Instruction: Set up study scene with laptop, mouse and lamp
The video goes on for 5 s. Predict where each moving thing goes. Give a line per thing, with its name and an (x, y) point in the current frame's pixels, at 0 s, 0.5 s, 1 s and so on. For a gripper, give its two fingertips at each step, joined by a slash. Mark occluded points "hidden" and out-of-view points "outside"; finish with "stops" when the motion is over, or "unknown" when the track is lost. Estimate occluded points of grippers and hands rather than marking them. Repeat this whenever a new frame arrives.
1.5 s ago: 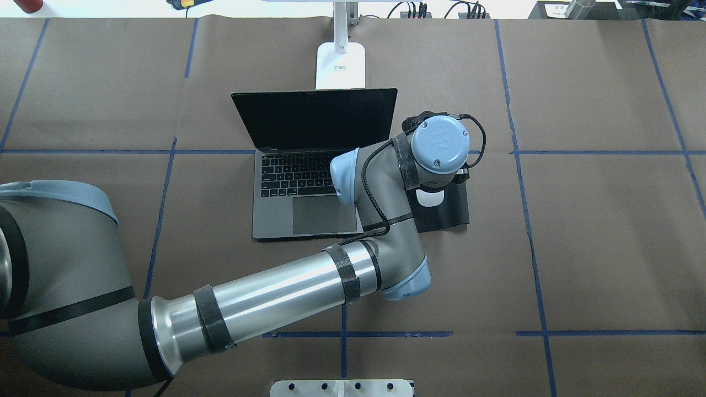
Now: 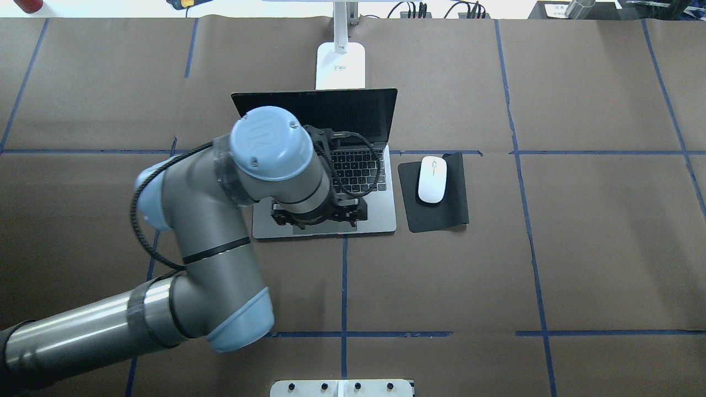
robot's left gripper: (306, 222)/(352, 220) (199, 200)/(246, 205) (68, 161)/(113, 172) outside outside outside outside stops

